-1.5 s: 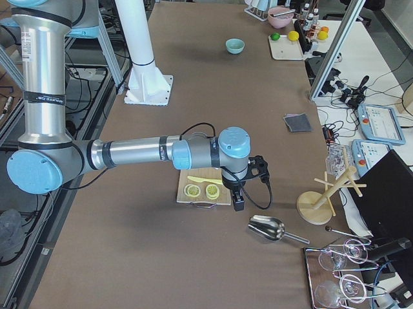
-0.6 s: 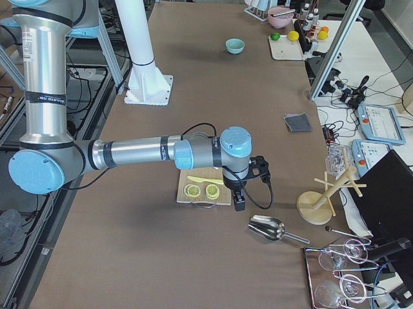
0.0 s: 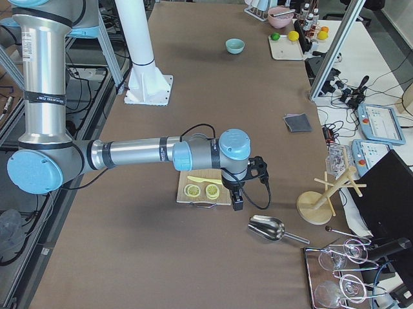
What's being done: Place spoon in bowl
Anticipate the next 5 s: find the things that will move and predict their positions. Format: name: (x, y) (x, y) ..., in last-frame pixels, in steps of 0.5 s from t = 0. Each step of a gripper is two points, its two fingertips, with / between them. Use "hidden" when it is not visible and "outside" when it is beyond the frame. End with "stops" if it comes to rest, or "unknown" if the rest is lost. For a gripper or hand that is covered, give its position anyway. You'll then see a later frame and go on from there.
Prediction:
mint green bowl: (235, 46) (235, 46) (235, 46) (235, 46) (235, 46) (235, 46) (235, 46) (235, 47) (236, 50) (237, 54) (229, 70)
robot's left gripper: outside outside outside outside (232, 8)/(229, 13) (235, 26)/(232, 31) (237, 36)/(234, 42) (238, 41)/(235, 45) (237, 43)/(237, 43) (235, 50)/(235, 51) (224, 70)/(225, 70)
robot's right gripper: (230, 185)/(236, 206) (230, 184)/(236, 206) (228, 184)/(235, 206) (226, 178)/(233, 200) (226, 176)/(232, 198) (226, 176)/(232, 197) (226, 176)/(232, 198) (226, 176)/(232, 197) (227, 171)/(233, 192) (227, 142)/(228, 162) (221, 137)/(218, 153)

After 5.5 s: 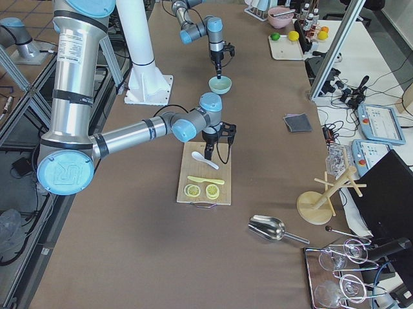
white spoon: (204, 160) (204, 160) (204, 160) (204, 158) (205, 157) (206, 155) (210, 140) (216, 119) (223, 97) hidden hidden
robot's left gripper: (218, 80)/(218, 80) (216, 82)/(216, 82) (216, 81)/(216, 83) (217, 76)/(217, 83) (216, 76)/(217, 83) (217, 75)/(218, 82) (221, 59)/(221, 66) (230, 41)/(228, 47) (234, 30)/(231, 36) stops
robot's right gripper: (213, 145)/(209, 160) (214, 153)/(209, 167) (213, 154)/(207, 167) (210, 154)/(205, 165) (209, 158)/(205, 166) (208, 158)/(207, 161) (217, 137)/(216, 140) (222, 98)/(221, 100) (226, 88)/(225, 90) (229, 89)/(228, 91) (230, 81)/(226, 93)

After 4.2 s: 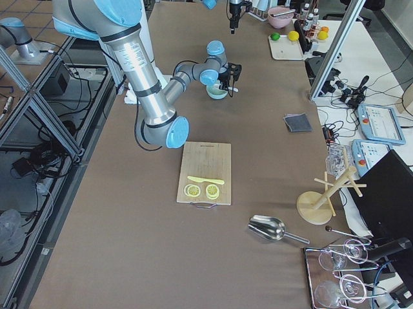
robot's left gripper: (235, 30)/(231, 36) (235, 30)/(231, 36) (235, 28)/(232, 34) (237, 11)/(233, 17) outside outside outside outside outside outside outside
robot's right gripper: (228, 88)/(227, 91) (229, 86)/(227, 93) (231, 81)/(227, 94) (237, 104)/(235, 118) (238, 150)/(239, 169) (224, 184)/(228, 205) (216, 194)/(220, 217) (217, 192)/(222, 214) stops

